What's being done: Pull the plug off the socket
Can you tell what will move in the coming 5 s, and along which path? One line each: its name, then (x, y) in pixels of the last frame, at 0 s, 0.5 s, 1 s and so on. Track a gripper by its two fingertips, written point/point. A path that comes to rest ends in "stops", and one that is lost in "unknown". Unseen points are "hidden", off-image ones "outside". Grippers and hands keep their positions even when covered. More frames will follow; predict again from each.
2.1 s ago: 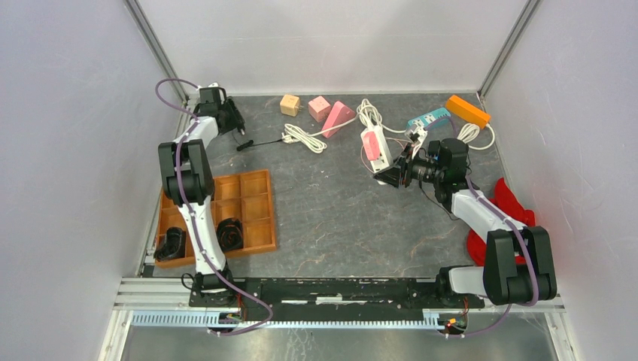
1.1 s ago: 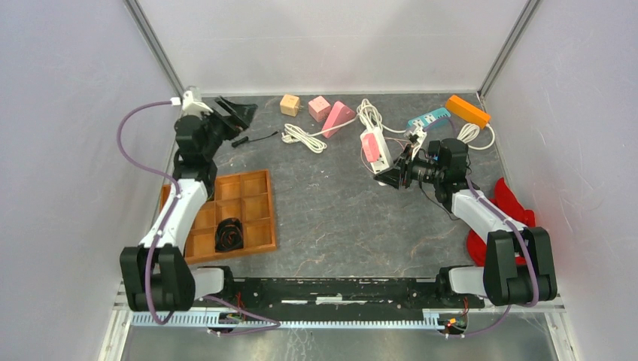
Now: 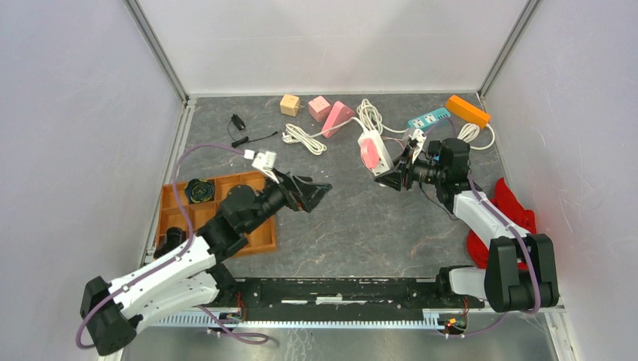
pink plug: (369, 154) (367, 156) (364, 154) (360, 152) (356, 151) (354, 152) (348, 155) (337, 160) (325, 158) (296, 152) (270, 148)
robot's left gripper: (312, 178)/(330, 184) (319, 189)/(339, 196) (333, 187)/(348, 193) (343, 171)/(359, 171) (348, 159)/(367, 155) (350, 156)/(361, 153) (352, 153)/(355, 153) (337, 158)/(340, 157) (327, 154)/(330, 153) (295, 147)/(298, 146) (270, 145)/(273, 143)

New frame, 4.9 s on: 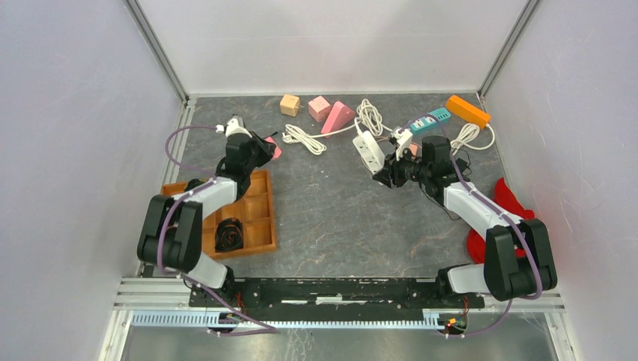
white power strip: (371, 155) (370, 155) (370, 155) (374, 152) (380, 148) (386, 144) (386, 150) (381, 167) (381, 170) (386, 177) (386, 177)
bundled white cord: (304, 139) (304, 139) (304, 139) (308, 140) (314, 143) (320, 146) stops
red cloth: (500, 227) (500, 227) (500, 227) (500, 227) (500, 227) (500, 227) (503, 233) (507, 244) stops
robot's left gripper: (272, 147)/(274, 145) (262, 142)/(267, 138) (246, 144)/(258, 131) (243, 111)/(264, 102) (279, 155)/(303, 160) (273, 162)/(299, 167) stops
robot's right gripper: (374, 175)/(379, 170) (373, 175)/(378, 170) (373, 175)/(378, 170) (371, 175)/(375, 169) (385, 162)/(390, 155) (399, 158)/(405, 151) (385, 179)/(389, 175) (385, 185)/(389, 182) (384, 185)/(391, 180) (392, 177)/(405, 167) (399, 165)/(414, 150)

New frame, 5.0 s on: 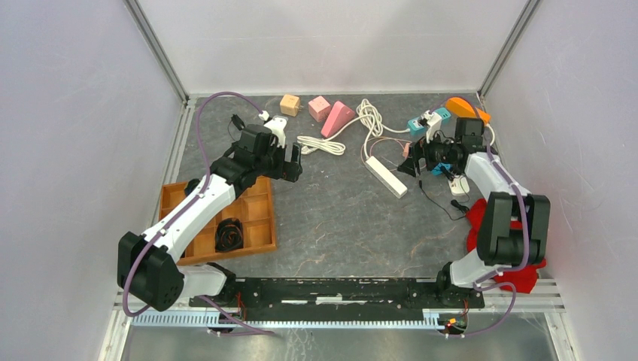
robot's left gripper: (275, 164)/(301, 170) (274, 164)/(300, 170) (272, 164)/(298, 170) (271, 163)/(297, 169) (272, 163)/(298, 170) (283, 163)/(308, 170) (333, 205)/(357, 227) (300, 197)/(326, 213) (242, 152)/(268, 148) (235, 148)/(262, 147) (239, 153)/(266, 153)
robot's right gripper: (398, 167)/(413, 154) (399, 161)/(414, 141) (399, 167)/(414, 143) (401, 162)/(418, 136) (402, 164)/(420, 138) (409, 163)/(431, 137) (427, 162)/(454, 140) (412, 178)/(435, 155) (415, 175)/(441, 154) (413, 166)/(439, 149) (416, 158)/(444, 140)

